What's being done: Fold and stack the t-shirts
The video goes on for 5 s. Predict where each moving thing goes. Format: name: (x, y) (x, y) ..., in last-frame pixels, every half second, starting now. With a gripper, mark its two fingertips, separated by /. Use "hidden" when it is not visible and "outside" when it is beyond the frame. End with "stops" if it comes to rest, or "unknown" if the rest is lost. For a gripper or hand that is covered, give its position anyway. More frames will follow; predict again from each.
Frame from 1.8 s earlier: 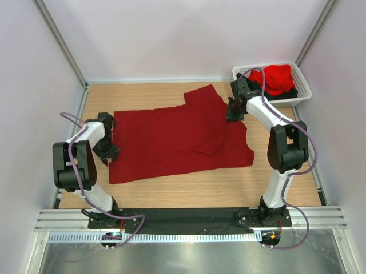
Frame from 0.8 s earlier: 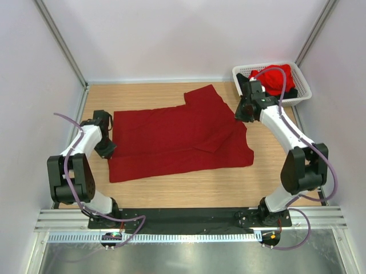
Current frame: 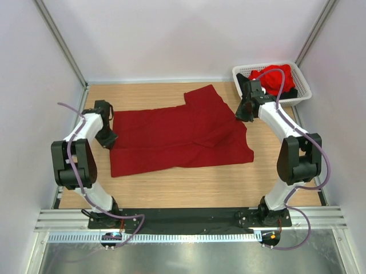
robot's left gripper: (110, 149)/(110, 149) (112, 144)/(112, 144) (112, 144)/(112, 144) (111, 145)/(112, 144) (102, 158)/(115, 150) (112, 178)/(122, 168) (111, 177)/(119, 169) (110, 179)/(118, 171) (113, 173)/(113, 173) (110, 176)/(111, 176) (99, 186)/(110, 171)
robot's right gripper: (238, 119)/(238, 119) (236, 116)/(236, 116) (240, 118)/(240, 118) (241, 120)/(241, 120) (239, 126)/(255, 131) (246, 154)/(255, 158) (244, 154)/(254, 158) (244, 159)/(254, 163) (247, 162)/(247, 162) (252, 167)/(252, 167) (242, 147)/(254, 151)

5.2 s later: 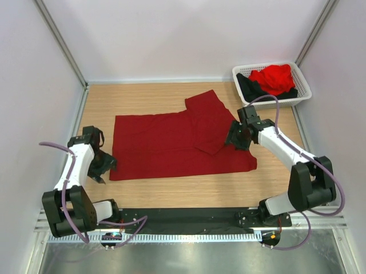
dark red t-shirt: (183, 141) (183, 141) (182, 140) (181, 139) (181, 138) (181, 138) (181, 138) (179, 138) (173, 142) (173, 149) (174, 148)
robot's left gripper: (105, 182)/(113, 171) (111, 180)/(119, 170) (111, 179)/(120, 169) (111, 179)/(120, 169) (112, 177)/(121, 166) (119, 162)/(132, 154) (128, 164)/(143, 161) (132, 167)/(147, 164) (153, 182)/(168, 176) (182, 185)/(196, 178) (184, 170)/(199, 163)
robot's right gripper: (225, 145)/(235, 148) (212, 144)/(219, 149) (208, 143)/(216, 149) (198, 115)/(206, 122) (207, 127)/(218, 132) (219, 137)/(234, 141) (218, 147)/(234, 149) (210, 146)/(225, 147) (192, 128)/(206, 126) (193, 126)/(207, 123) (201, 134)/(217, 134)

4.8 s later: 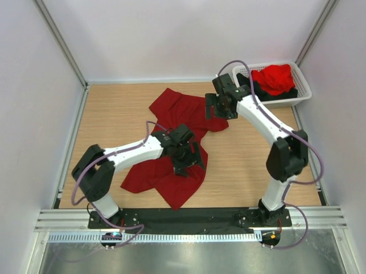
dark red t-shirt: (174, 148) (174, 148) (174, 148) (174, 148) (174, 148) (174, 148) (175, 148) (176, 146) (180, 140) stops
robot's left gripper: (189, 176)/(205, 169) (157, 154)/(173, 148) (132, 164)/(149, 159) (135, 139)/(154, 133) (149, 145)/(165, 140) (167, 181)/(182, 180) (170, 188)/(185, 185) (154, 184)/(167, 177) (128, 165)/(140, 157) (112, 170)/(125, 159) (124, 171)/(133, 163)
robot's right gripper: (208, 120)/(224, 119) (187, 150)/(201, 151) (172, 142)/(186, 143) (181, 140)/(197, 139) (210, 128)/(223, 129) (205, 119)/(215, 119) (206, 122)/(215, 122) (216, 128)/(227, 128) (227, 149)/(240, 151) (228, 147)/(242, 149) (222, 141)/(235, 142)

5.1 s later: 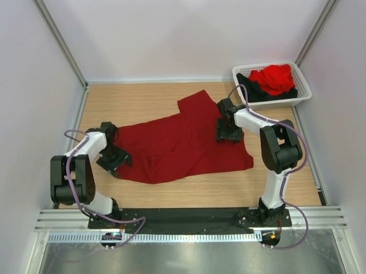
robot's left gripper: (121, 177)/(130, 167) (111, 184)/(118, 173) (131, 162)/(140, 153) (125, 179)/(132, 168) (114, 187)/(119, 174) (115, 150)/(123, 139) (121, 144)/(131, 136) (125, 133)/(134, 126) (122, 128)/(132, 121) (125, 121)/(136, 112) (132, 129)/(142, 119)
robot's right gripper: (221, 142)/(234, 143) (230, 141)/(243, 144) (230, 139)/(243, 142) (229, 137)/(242, 140) (227, 135)/(240, 138) (222, 126)/(236, 129) (221, 122)/(235, 122) (222, 120)/(236, 120) (218, 104)/(233, 104) (211, 91)/(224, 92) (209, 91)/(217, 92)

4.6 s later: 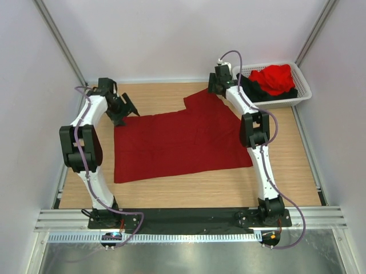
robot's left gripper: (127, 124)/(139, 115) (134, 128)/(144, 118) (134, 128)/(144, 118) (120, 120)/(128, 113) (114, 121)/(120, 117) (113, 121)/(120, 118) (117, 119)/(118, 119) (114, 114)/(114, 114) (114, 119)/(114, 119) (117, 124)/(117, 124) (117, 135)/(117, 135)
robot's right gripper: (210, 91)/(221, 91) (208, 91)/(215, 92) (206, 91)/(208, 91) (208, 90)/(208, 90) (207, 87)/(207, 87) (207, 86)/(207, 86) (208, 86)/(208, 86) (221, 77)/(221, 77) (223, 87)/(223, 87) (233, 96)/(233, 96) (236, 111)/(236, 111)

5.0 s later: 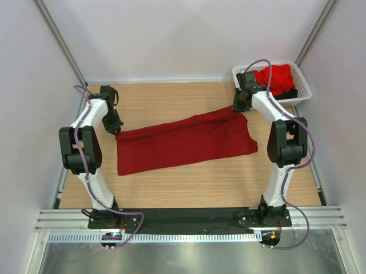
robot's left gripper: (117, 135)/(117, 135) (114, 147)/(121, 144) (121, 133)/(126, 130) (131, 140)/(135, 138) (132, 144)/(136, 141) (131, 143)/(136, 140) (131, 145)/(135, 142) (131, 148)/(135, 145) (132, 148)/(136, 146) (125, 158)/(131, 151) (124, 159)/(131, 148)
robot's right gripper: (236, 111)/(236, 111) (238, 123)/(241, 123) (225, 98)/(233, 100) (207, 110)/(217, 112) (206, 117)/(213, 119) (212, 126)/(212, 126) (214, 140)/(214, 140) (219, 136)/(231, 139) (233, 121)/(241, 123) (234, 135)/(244, 139) (240, 143)/(246, 147)

